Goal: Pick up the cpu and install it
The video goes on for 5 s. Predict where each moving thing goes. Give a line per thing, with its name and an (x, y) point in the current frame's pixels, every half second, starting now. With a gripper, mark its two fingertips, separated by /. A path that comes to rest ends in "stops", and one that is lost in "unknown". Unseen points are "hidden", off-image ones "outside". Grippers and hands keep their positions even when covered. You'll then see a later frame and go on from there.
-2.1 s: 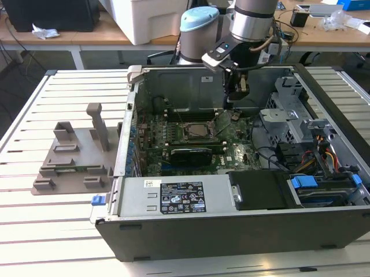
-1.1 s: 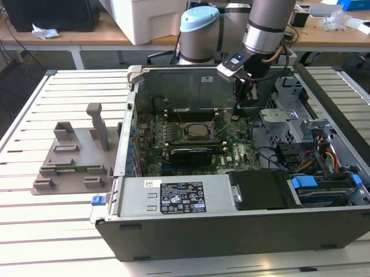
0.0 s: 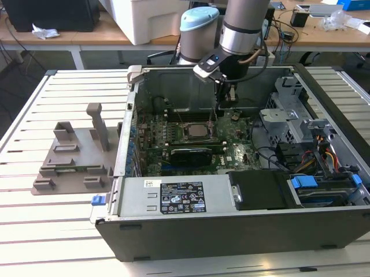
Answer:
metal CPU socket load plate: (211, 121) (205, 124) (199, 129) stops
thin metal socket lever: (212, 127) (206, 129) (200, 134) (199, 136) stops
gripper: (218, 115)/(218, 115) (213, 115)/(213, 115) (206, 117)/(206, 117) (196, 121)/(196, 121) (188, 124)/(188, 124) (186, 126)/(186, 125) (185, 126)/(185, 126) (186, 127)/(186, 126) (190, 126)/(190, 126) (195, 125)/(195, 125) (196, 128)/(196, 128)

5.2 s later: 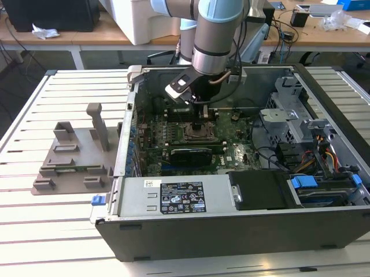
gripper: (195, 128)/(195, 128) (195, 128)/(195, 128) (195, 129)/(195, 129) (199, 129)/(199, 129) (201, 126)/(201, 126) (198, 125)/(198, 125) (187, 127)/(187, 127) stops

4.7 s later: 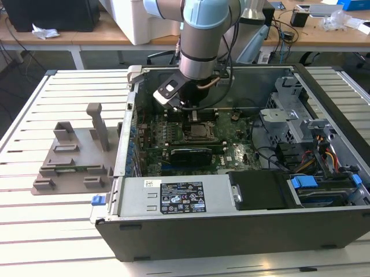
gripper: (185, 129)/(185, 129) (186, 129)/(186, 129) (189, 128)/(189, 128) (192, 125)/(192, 125) (202, 124)/(202, 124) (204, 113)/(204, 113) (205, 106)/(205, 106) stops

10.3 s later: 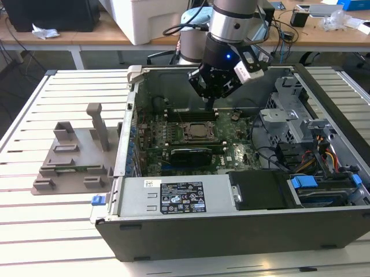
thin metal socket lever: (179, 116) (179, 116) (179, 116) (179, 116) (179, 116) (180, 116) (181, 115) (182, 115) (188, 116) (195, 117) (195, 117)
gripper: (207, 109)/(207, 109) (214, 109)/(214, 109) (213, 109)/(213, 109) (201, 109)/(201, 109) (188, 108)/(188, 108) (177, 105)/(177, 105) (169, 105)/(169, 105) (173, 105)/(173, 105) (186, 105)/(185, 105) stops

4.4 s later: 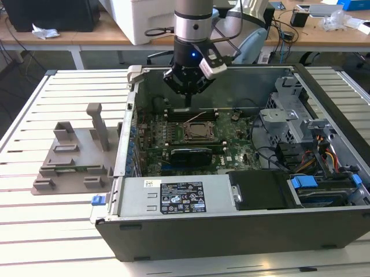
gripper: (187, 105)/(187, 105) (187, 106)/(187, 106) (188, 109)/(188, 109) (189, 114)/(189, 114) (191, 115)/(191, 115) (195, 117)/(195, 117) (198, 118)/(197, 118) (199, 120)/(199, 120) stops

